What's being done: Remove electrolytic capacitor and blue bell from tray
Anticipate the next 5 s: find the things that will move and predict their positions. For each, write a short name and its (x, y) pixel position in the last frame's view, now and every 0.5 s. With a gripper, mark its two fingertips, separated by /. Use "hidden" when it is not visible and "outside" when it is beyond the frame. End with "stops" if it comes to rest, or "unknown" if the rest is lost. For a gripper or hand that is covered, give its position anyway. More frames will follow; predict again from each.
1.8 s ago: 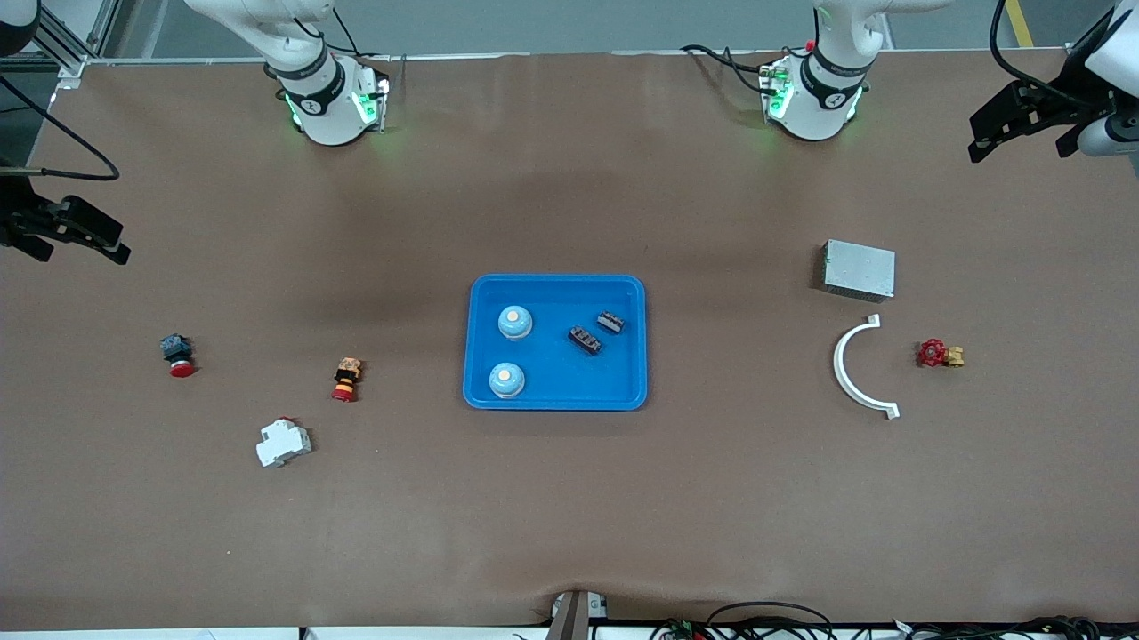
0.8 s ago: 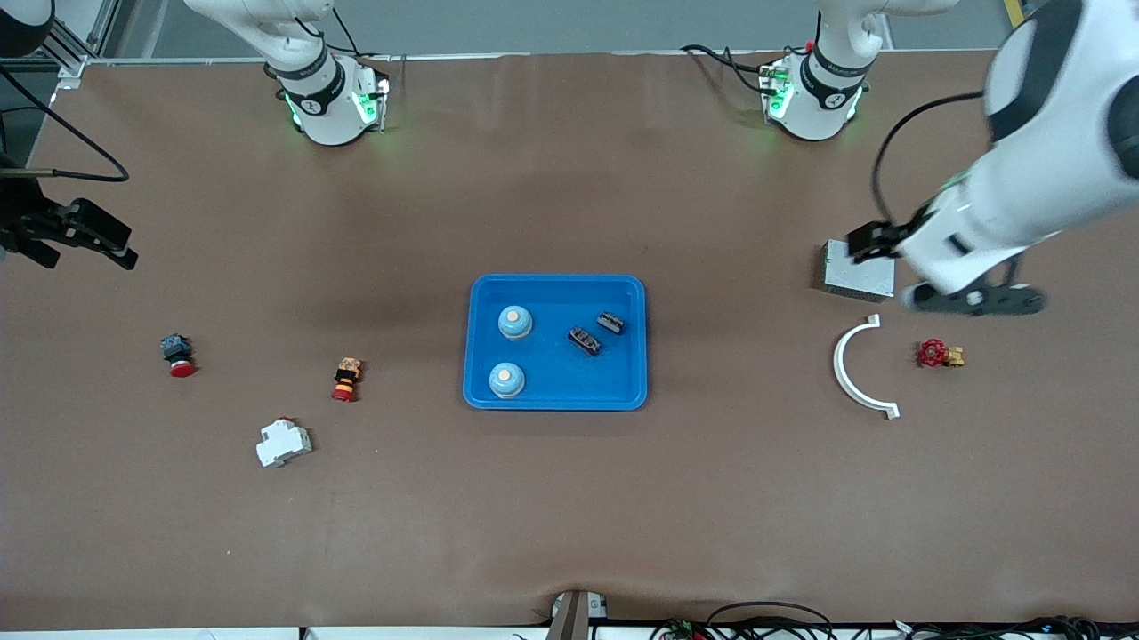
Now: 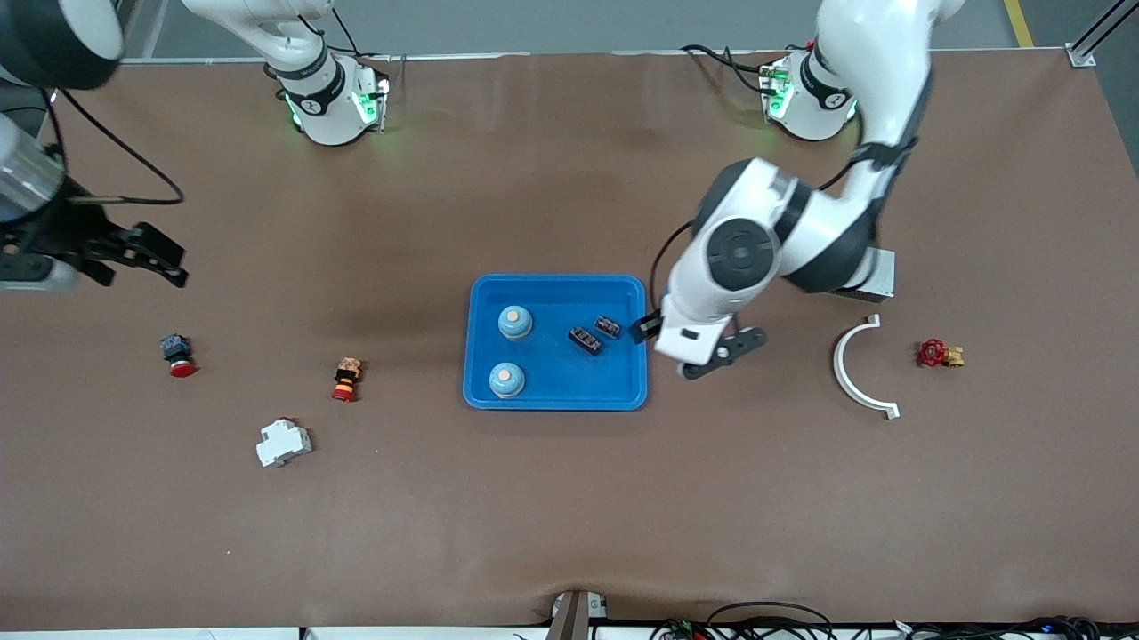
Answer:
blue bell: (514, 322) (514, 322) (514, 322) (514, 322) (514, 322) (514, 322) (514, 324) (514, 325) (488, 339) (391, 366) (279, 394)
black capacitor with grey stripe: (609, 324) hidden hidden hidden hidden hidden hidden hidden (813, 373) stops
robot's left gripper: (645, 334)/(691, 311) (603, 347)/(627, 321) (607, 335)/(623, 310) (624, 334)/(633, 320) (740, 347)/(752, 332) (805, 368)/(818, 355) (814, 380)/(827, 368) (800, 387)/(836, 354) (681, 359)/(721, 327) (587, 350)/(626, 336) (564, 333)/(594, 327)
robot's right gripper: (116, 280)/(183, 282) (257, 300)/(312, 306) (387, 327)/(434, 338) (451, 306)/(495, 320) (488, 296)/(529, 312) (491, 304)/(532, 319) (490, 316)/(530, 332) (501, 321)/(530, 331) (484, 331)/(514, 342) (314, 371)/(351, 372) (182, 396)/(220, 386)

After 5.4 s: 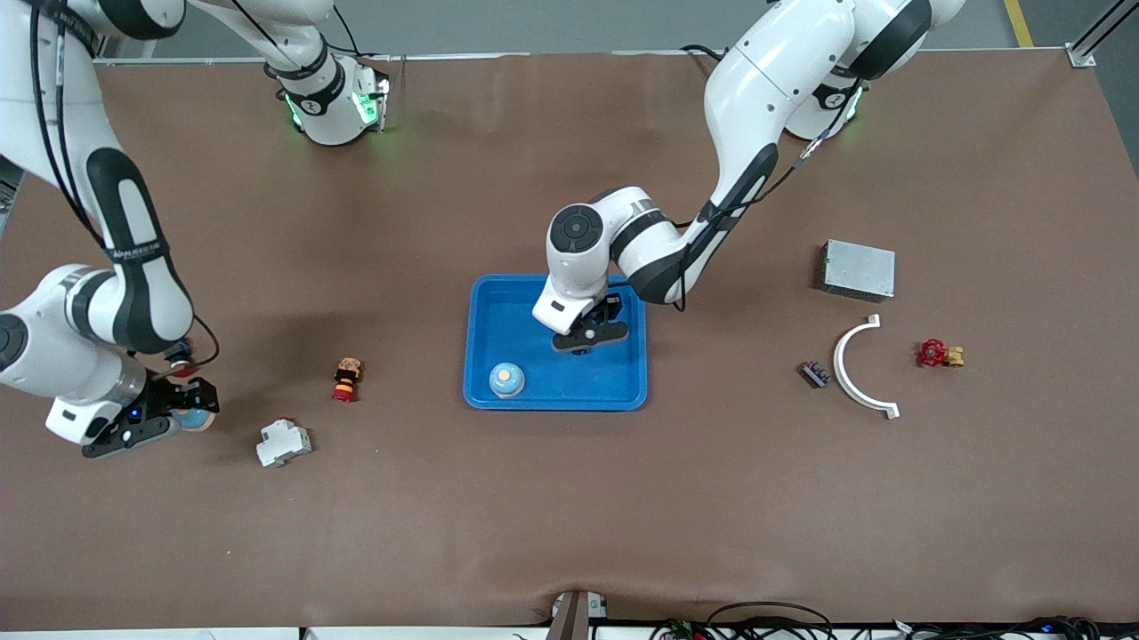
blue bell: (194, 416) (189, 437) stops
robot's left gripper: (566, 331)/(594, 325) (584, 336)/(600, 332) (683, 358)/(701, 354) (807, 358)/(826, 353) (877, 356)/(894, 350) (918, 351)/(936, 348) (955, 346)/(974, 346) (953, 330)/(971, 332) (941, 322)/(958, 324) (950, 320)/(967, 323) (937, 315)/(953, 319)
robot's right gripper: (178, 422)/(213, 409) (174, 443)/(207, 429) (170, 447)/(203, 432) (174, 446)/(206, 431) (167, 448)/(202, 432) (173, 446)/(218, 425) (226, 424)/(278, 424) (329, 405)/(379, 417) (435, 378)/(481, 393) (469, 366)/(513, 382) (486, 364)/(528, 380)

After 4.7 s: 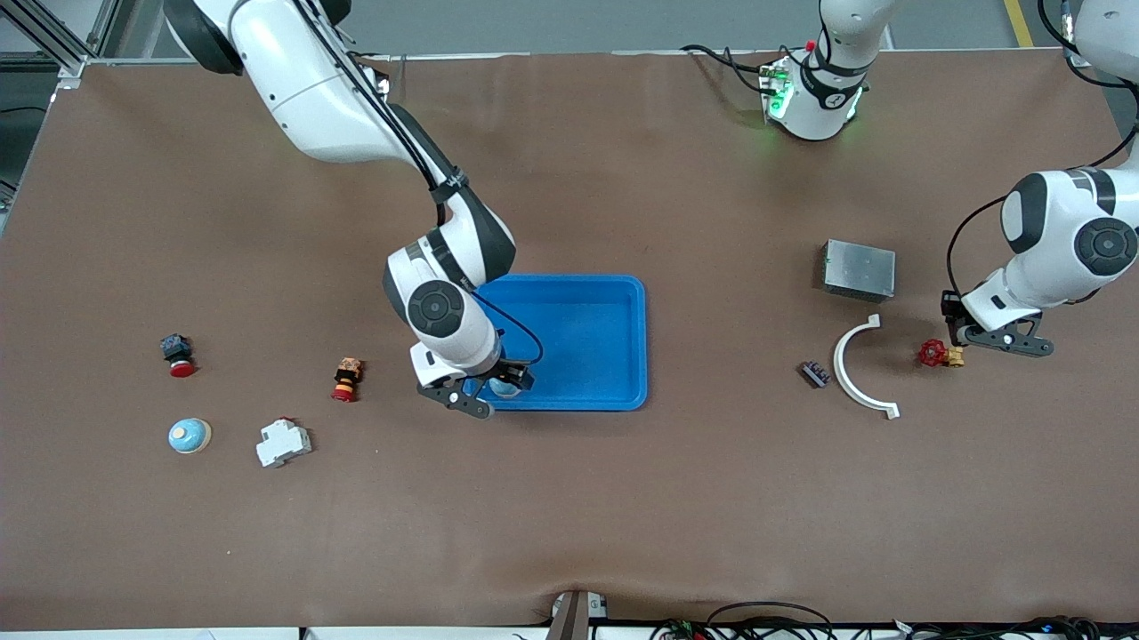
blue bell: (507, 379) (507, 379) (507, 379) (503, 376) (449, 373) (353, 370) (274, 364) (250, 356) (252, 351) (267, 352) (273, 352)
robot's left gripper: (949, 319)/(966, 323) (936, 315)/(952, 319) (945, 318)/(962, 321) (968, 319)/(985, 322) (946, 317)/(962, 320) (950, 303)/(966, 306) (952, 313)/(999, 320) (994, 312)/(1056, 314) (1057, 292)/(1131, 280) (1044, 275)/(1124, 267) (994, 236)/(1076, 229)
robot's right gripper: (477, 366)/(520, 383) (488, 364)/(530, 380) (489, 366)/(529, 381) (495, 368)/(523, 380) (453, 347)/(485, 361) (312, 362)/(349, 367) (236, 359)/(270, 358) (243, 344)/(275, 341) (237, 344)/(268, 341) (254, 348)/(284, 345) (260, 347)/(289, 344)

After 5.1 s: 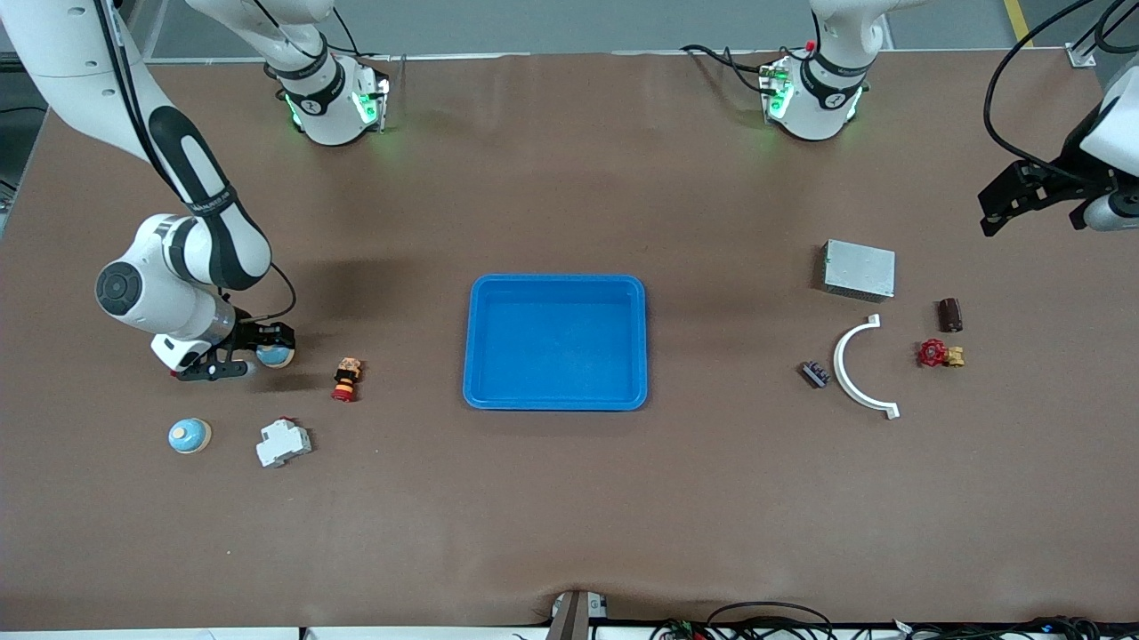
robot's left gripper: (988, 231)/(1069, 224) (986, 210)/(1065, 203) (985, 217)/(1065, 210) (986, 214)/(1065, 208) (985, 213)/(1064, 207) (968, 214)/(1046, 210) (964, 204)/(1041, 199) (970, 200)/(1049, 195) (958, 201)/(1033, 196) stops
robot's right gripper: (260, 347)/(290, 344) (257, 349)/(294, 345) (233, 356)/(277, 351) (160, 366)/(213, 359) (90, 340)/(154, 344) (65, 311)/(139, 310) (12, 268)/(83, 267) outside/(65, 266) outside/(55, 261) stops

